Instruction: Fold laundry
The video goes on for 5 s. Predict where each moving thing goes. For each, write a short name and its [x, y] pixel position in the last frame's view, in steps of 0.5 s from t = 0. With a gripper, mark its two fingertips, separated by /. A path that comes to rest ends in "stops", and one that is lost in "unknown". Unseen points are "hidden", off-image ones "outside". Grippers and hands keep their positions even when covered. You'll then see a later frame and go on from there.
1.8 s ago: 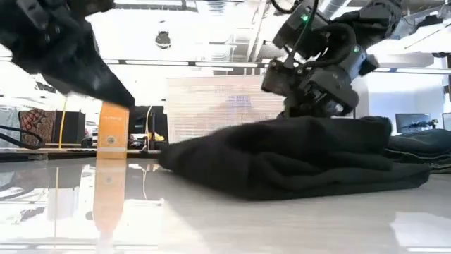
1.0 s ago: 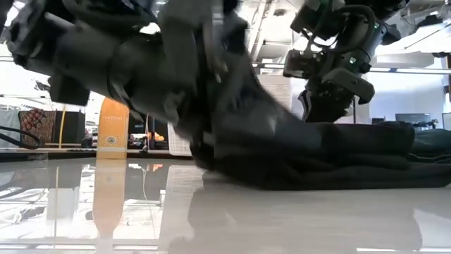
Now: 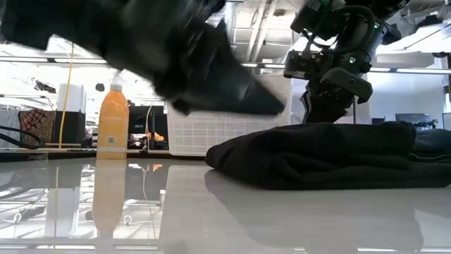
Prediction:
black folded garment: [328, 157] [328, 157] [334, 159] [324, 157] [319, 157] [319, 157] [319, 159] [328, 159] [339, 159] [349, 164] [342, 160]
robot's left gripper: [276, 112]/[280, 111] [269, 119]/[284, 120] [283, 155]/[296, 159] [238, 149]/[239, 149] [211, 164]/[211, 164] [211, 164]/[211, 164] [215, 162]/[215, 162] [221, 158]/[221, 158] [232, 129]/[232, 129] [241, 121]/[241, 121] [229, 132]/[229, 132]
robot's right gripper: [297, 155]/[296, 154] [295, 154]/[294, 153] [303, 158]/[302, 158] [315, 164]/[314, 163] [306, 147]/[305, 146] [351, 94]/[332, 104] [404, 116]/[348, 117] [362, 162]/[339, 150] [424, 85]/[422, 86] outside outside

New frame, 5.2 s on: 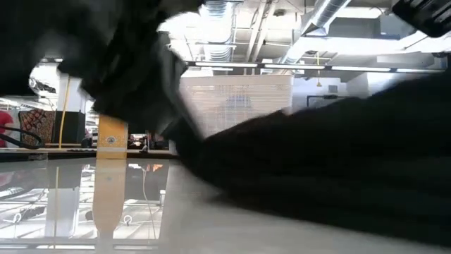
black folded garment: [340, 158] [322, 165] [312, 170] [303, 174] [297, 179] [250, 173] [238, 171] [238, 171] [215, 172] [204, 172] [314, 119]
robot's left gripper: [215, 147]/[215, 147] [175, 146]/[172, 150] [182, 21]/[182, 16] [350, 37]/[362, 26] [297, 201]/[300, 204] [195, 144]/[184, 140] [170, 39]/[165, 36] [159, 35]/[155, 31] [83, 151]/[79, 150] [86, 188]/[80, 187] [97, 157]/[91, 155]
robot's right gripper: outside [400, 79]/[383, 84] [336, 112]/[326, 115] [359, 122]/[349, 123] outside [384, 56]/[374, 65] [342, 101]/[343, 125] [324, 129]/[341, 168] [300, 171]/[327, 218] [284, 182]/[286, 186] [316, 89]/[316, 92]

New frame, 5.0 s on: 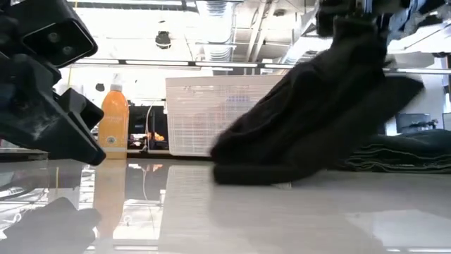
black folded garment: [314, 119] [333, 90] [347, 95] [355, 105] [363, 115] [368, 121] stops
robot's left gripper: [97, 157]/[91, 155] [112, 154]/[107, 152] [128, 155]/[125, 154] [136, 152]/[133, 150] [146, 155]/[144, 153] [147, 152]/[144, 150] [142, 150]/[139, 148] [152, 144]/[150, 141] [165, 136]/[164, 134] [157, 141]/[155, 139] [163, 144]/[162, 143]
robot's right gripper: [316, 89]/[316, 92] [333, 53]/[333, 55] [352, 72]/[352, 73] [386, 121]/[386, 121] [389, 118]/[395, 121] [404, 94]/[410, 93] [376, 138]/[376, 138] [347, 88]/[348, 88] [270, 39]/[272, 40] [237, 77]/[247, 86] [238, 129]/[249, 133]

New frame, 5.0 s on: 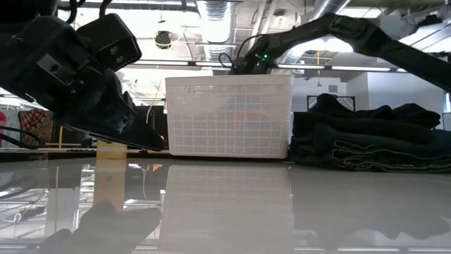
green button-up shirt: hidden [241, 97] [291, 43] [409, 30] [349, 106] [349, 106] [347, 107] [345, 111] [341, 116] [325, 126] [309, 136]
robot's left gripper: [163, 144]/[162, 143] [169, 146]/[168, 145] [184, 145]/[183, 144] [205, 61]/[204, 55] [193, 30]/[191, 22] outside outside outside [258, 57]/[279, 38] [210, 176]/[234, 170] [123, 92]/[139, 87]
robot's right gripper: [238, 129]/[249, 133] [235, 53]/[236, 53] outside outside outside outside [293, 18]/[292, 21] [265, 66]/[266, 68] [261, 77]/[261, 79] [266, 84]/[267, 86] [272, 83]/[272, 84]

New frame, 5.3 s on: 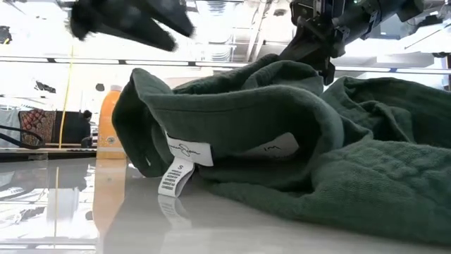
green button-up shirt: [300, 143] [300, 143] [301, 143] [293, 140] [254, 141] [222, 145] [222, 145] [227, 142] [203, 98] [200, 80] [203, 84]
robot's left gripper: [175, 43]/[190, 31] [219, 75]/[234, 74] [209, 92]/[222, 96] [202, 103]/[203, 104] [131, 33]/[131, 33] [89, 7]/[89, 7] [87, 10]/[87, 10] outside outside outside outside
robot's right gripper: [269, 80]/[269, 82] [270, 82]/[271, 84] [265, 79]/[265, 81] [262, 66]/[262, 70] [297, 47]/[294, 59] [297, 115]/[294, 117] [278, 157]/[273, 153] [275, 126]/[275, 125] outside outside [387, 9]/[387, 9]

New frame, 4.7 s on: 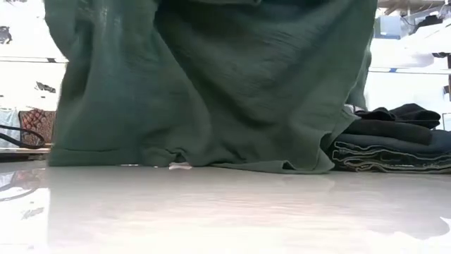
green button-up shirt: [206, 82] [201, 86] [194, 82] [238, 102] [225, 127] [217, 149] [210, 163] [208, 168] [210, 168] [212, 168] [219, 177]
robot's left gripper: outside outside outside outside outside [84, 28]/[84, 28] [48, 99]/[48, 99] [61, 93]/[61, 93] [54, 97]/[54, 97] [55, 97]/[55, 97] [50, 96]/[50, 96]
robot's right gripper: outside [382, 16]/[382, 16] outside outside outside [355, 39]/[355, 39] [385, 128]/[385, 128] [364, 151]/[362, 152] [422, 116]/[404, 127] outside outside

